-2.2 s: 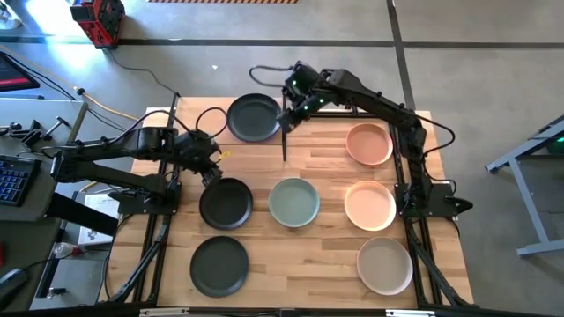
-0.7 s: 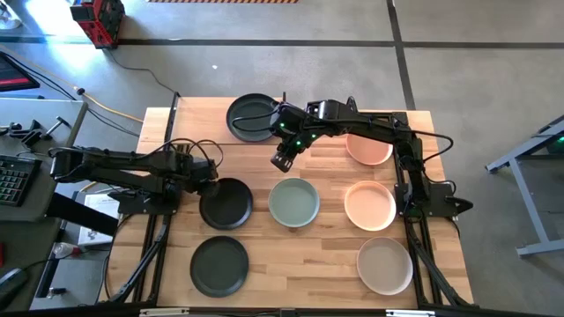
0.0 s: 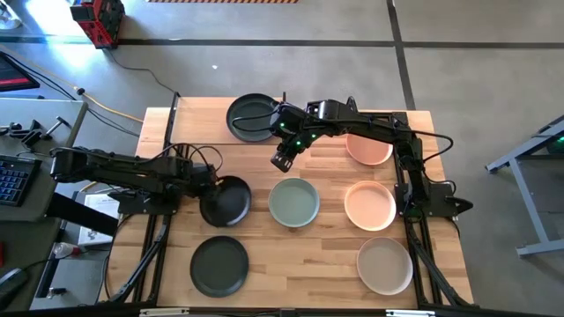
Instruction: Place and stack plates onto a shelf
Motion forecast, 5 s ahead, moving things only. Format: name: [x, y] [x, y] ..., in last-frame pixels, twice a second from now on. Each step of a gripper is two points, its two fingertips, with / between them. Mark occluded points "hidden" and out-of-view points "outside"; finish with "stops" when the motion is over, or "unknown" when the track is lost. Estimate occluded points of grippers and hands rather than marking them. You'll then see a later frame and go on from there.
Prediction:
black plate: [226, 202] [228, 203] [232, 203] [235, 184] [238, 152] [243, 121] [250, 110] [251, 110] [252, 111] [253, 115] [254, 116]
robot's left gripper: [204, 195]/[208, 197] [207, 195]/[208, 195] [215, 189]/[215, 189] [216, 167]/[216, 167] [214, 133]/[214, 133] [221, 103]/[221, 103] [230, 99]/[230, 99] stops
robot's right gripper: [279, 156]/[281, 153] [279, 156]/[281, 153] [279, 155]/[281, 152] [280, 153]/[282, 150] [281, 148]/[284, 146] [281, 147]/[285, 144] [286, 145]/[289, 142] [286, 145]/[289, 142] [286, 146]/[289, 143] [286, 146]/[289, 143] [284, 154]/[287, 151]

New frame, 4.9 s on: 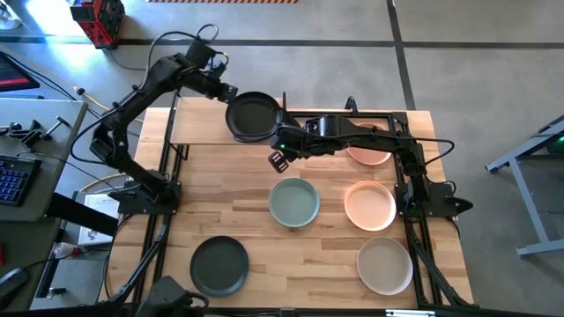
robot's left gripper: [230, 96]/[232, 97] [215, 123]/[217, 125] [197, 141]/[199, 143] [185, 160]/[187, 162] [190, 179]/[192, 181] [209, 201]/[211, 203] [208, 219]/[209, 222] [205, 229]/[207, 232] [208, 235]/[210, 240] stops
robot's right gripper: [285, 148]/[288, 146] [277, 170]/[280, 168] [268, 180]/[270, 177] [268, 186]/[270, 182] [267, 191]/[271, 183] [267, 193]/[271, 185] [269, 193]/[273, 184] [273, 197]/[277, 189] stops

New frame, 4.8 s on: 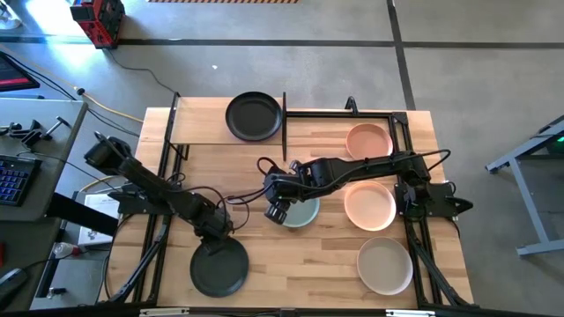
dark grey plate: [219, 266] [221, 266] [225, 259] [243, 244] [254, 229] [261, 219] [265, 214] [267, 211] [269, 209] [270, 209] [267, 196]
robot's left gripper: [210, 237]/[212, 241] [211, 240]/[211, 240] [210, 237]/[210, 237] [222, 227]/[222, 227] [234, 210]/[234, 210] [241, 199]/[241, 199] [242, 195]/[242, 196] [243, 191]/[244, 191] [248, 191]/[249, 192] [246, 186]/[250, 189] [236, 169]/[239, 172]
robot's right gripper: [272, 198]/[276, 190] [272, 198]/[276, 190] [272, 204]/[276, 197] [269, 202]/[273, 195] [269, 202]/[273, 195] [277, 200]/[282, 193] [282, 197]/[283, 196] [283, 191]/[283, 191] [285, 189]/[285, 189] [287, 188]/[287, 188] [282, 178]/[282, 178]

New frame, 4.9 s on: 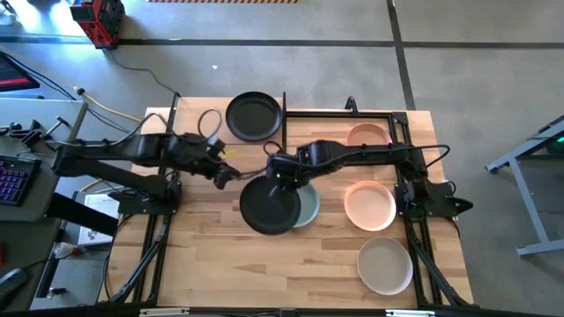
dark grey plate: [270, 204] [259, 164] [252, 123] [254, 104] [254, 106] [254, 109] [254, 113] stops
robot's left gripper: [239, 172]/[242, 175] [229, 157]/[231, 160] [227, 152]/[229, 157] [227, 149]/[229, 155] [224, 151]/[226, 156] [222, 152]/[224, 158] [222, 152]/[224, 158] [222, 152]/[224, 158] [226, 152]/[228, 158] [225, 144]/[228, 149] [223, 140]/[227, 144]
robot's right gripper: [285, 182]/[285, 182] [276, 150]/[276, 150] [272, 108]/[272, 108] [279, 97]/[279, 97] [277, 104]/[277, 104] [277, 104]/[277, 104] [276, 105]/[279, 104] [276, 102]/[281, 101] [294, 126]/[299, 124] [317, 143]/[321, 138] [319, 139]/[324, 134]

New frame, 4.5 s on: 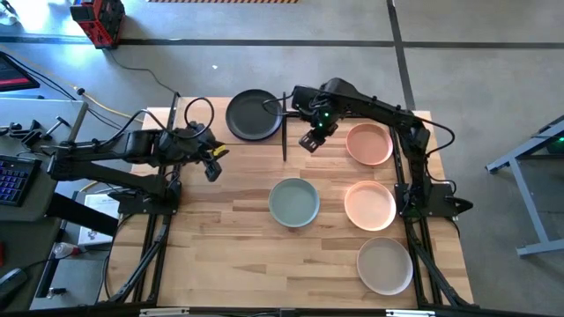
salmon pink plate: [369, 144] [369, 144] [369, 144] [369, 144] [369, 144] [369, 144] [369, 144] [370, 144] [370, 144] [366, 135] [353, 97]
robot's left gripper: [225, 144]/[228, 149] [223, 140]/[227, 144] [220, 136]/[225, 139] [216, 128]/[221, 131] [215, 123]/[219, 125] [223, 129]/[228, 132] [226, 133]/[231, 136] [226, 133]/[231, 136] [226, 133]/[231, 136] [227, 135]/[232, 137] [230, 124]/[235, 125]
robot's right gripper: [317, 143]/[321, 138] [319, 139]/[324, 134] [319, 140]/[324, 135] [339, 136]/[345, 131] [358, 146]/[364, 143] [353, 154]/[359, 151] [350, 158]/[355, 154] [353, 162]/[356, 159] [356, 161]/[356, 161] [351, 154]/[351, 154] [344, 124]/[344, 124]

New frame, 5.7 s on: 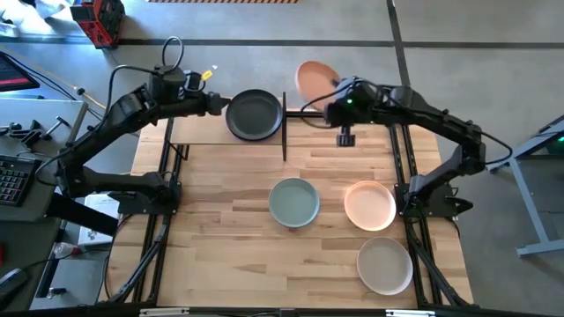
salmon pink plate: [319, 86] [289, 117] [279, 138] [276, 146] [276, 146] [276, 146] [275, 144] [273, 142] [273, 140] [271, 138] [264, 135]
robot's left gripper: [226, 99]/[230, 100] [236, 106]/[240, 106] [246, 116]/[250, 116] [248, 127]/[252, 127] [249, 135]/[253, 135] [251, 138]/[255, 139] [252, 137]/[253, 137] [251, 136]/[252, 137] [251, 133]/[251, 134] [250, 133]/[250, 133] [237, 122]/[237, 122]
robot's right gripper: [328, 114]/[328, 114] [311, 138]/[311, 138] [303, 156]/[303, 156] [302, 163]/[302, 163] [301, 166]/[301, 166] [301, 164]/[301, 164] [299, 161]/[299, 161] [294, 157]/[294, 157] [294, 156]/[294, 156] [295, 155]/[293, 151] [304, 138]/[302, 132]

